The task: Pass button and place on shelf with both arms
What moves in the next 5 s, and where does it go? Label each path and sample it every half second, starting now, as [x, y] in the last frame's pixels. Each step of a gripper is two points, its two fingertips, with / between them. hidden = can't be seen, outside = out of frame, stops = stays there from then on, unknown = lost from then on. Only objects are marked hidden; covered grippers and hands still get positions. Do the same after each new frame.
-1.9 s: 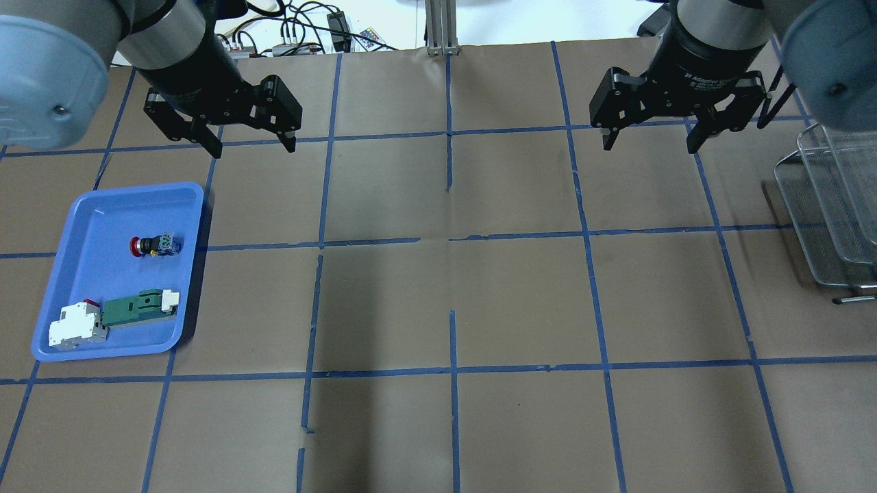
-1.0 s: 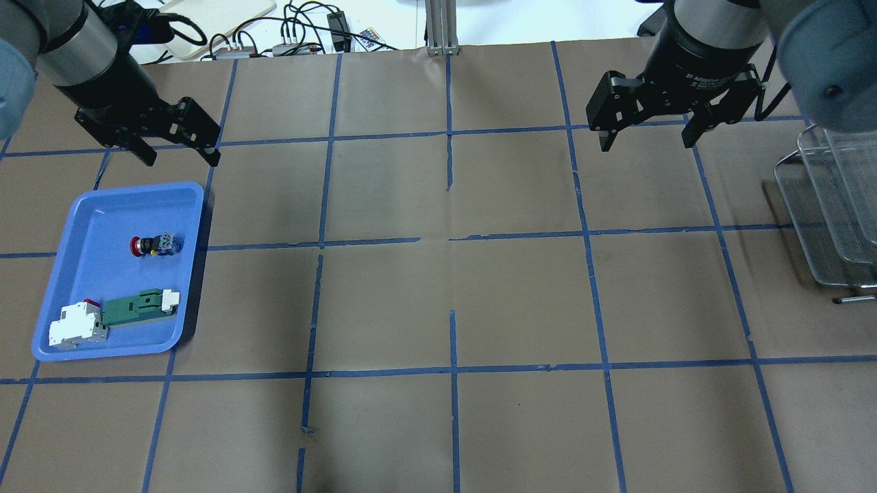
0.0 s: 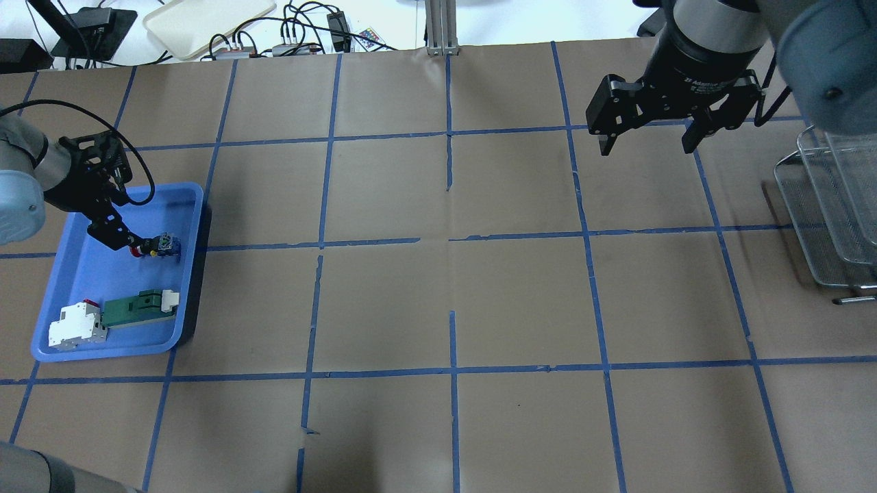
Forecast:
red-capped push button: [155, 246] [155, 246] [155, 242] [163, 226] [248, 162] [378, 126] [482, 101] [534, 85] [556, 71] [564, 65] [565, 65]
robot's left gripper: [125, 204]/[139, 241] [147, 222]/[150, 260] [149, 236]/[151, 257] [160, 222]/[161, 236] [237, 161]/[237, 175] [374, 128]/[374, 143] [482, 100]/[486, 118] [529, 92]/[533, 111] [548, 74]/[552, 95] stops
robot's right gripper: [607, 150]/[683, 147] [606, 150]/[682, 148] [607, 149]/[682, 148] [607, 149]/[683, 148] [615, 148]/[689, 143] [660, 142]/[713, 116] [649, 132]/[663, 82] [617, 104]/[619, 40] [592, 95]/[591, 31] [582, 99]/[581, 35] [577, 100]/[577, 33]

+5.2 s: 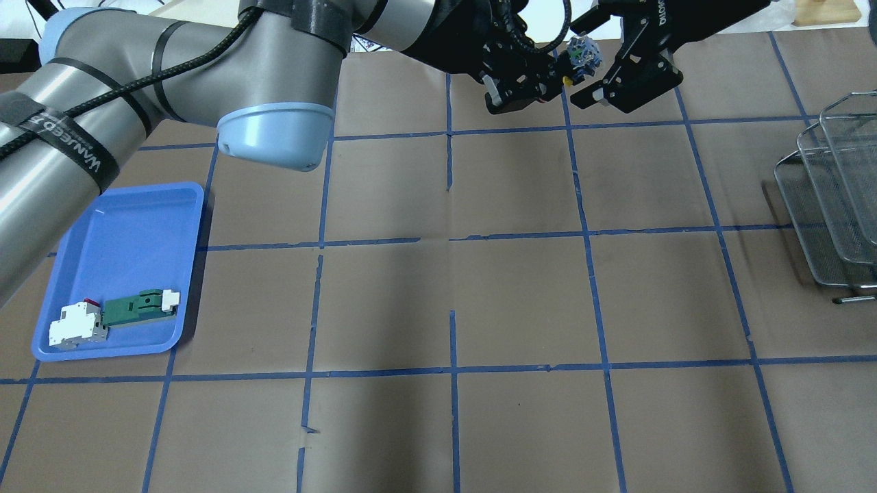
red-capped push button: [566, 64] [566, 63] [564, 64] [565, 66] [634, 74] [722, 81] hidden hidden hidden hidden hidden
robot's left gripper: [553, 71]/[558, 94] [553, 71]/[558, 94] [551, 64]/[558, 98] [528, 33]/[543, 100] [426, 56]/[449, 112] [320, 99]/[351, 148] [267, 121]/[309, 160] [216, 132]/[277, 157] [219, 147]/[287, 150] [223, 173]/[292, 171] [219, 171]/[288, 168]
robot's right gripper: [574, 101]/[574, 35] [571, 100]/[571, 36] [565, 86]/[565, 51] [566, 86]/[566, 54] [628, 86]/[630, 58] [794, 107]/[801, 84] outside outside outside outside [745, 120]/[803, 98]

